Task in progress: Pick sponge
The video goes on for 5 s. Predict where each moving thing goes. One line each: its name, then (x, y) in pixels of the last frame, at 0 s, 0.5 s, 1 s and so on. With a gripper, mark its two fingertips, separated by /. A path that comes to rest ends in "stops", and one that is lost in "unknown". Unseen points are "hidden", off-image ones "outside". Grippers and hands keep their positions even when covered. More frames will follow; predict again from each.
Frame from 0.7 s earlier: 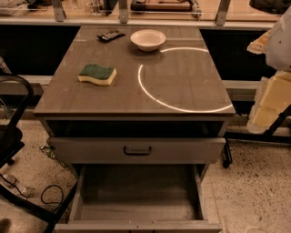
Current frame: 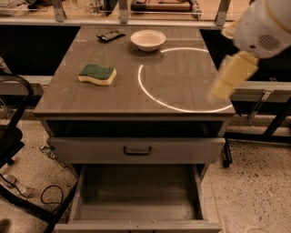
green and yellow sponge: (97, 75) (97, 75) (97, 75) (97, 75) (97, 75) (97, 75) (97, 75) (96, 75) (91, 76) (89, 75) (89, 74)
robot gripper with yellow fingers: (212, 99)/(223, 32) (185, 90)/(202, 31) (159, 80)/(181, 30) (139, 74)/(165, 29) (123, 76)/(149, 34) (105, 79)/(131, 43) (94, 84)/(119, 50) (87, 90)/(109, 60) (84, 89)/(102, 64) (86, 82)/(97, 66) (86, 81)/(96, 66)

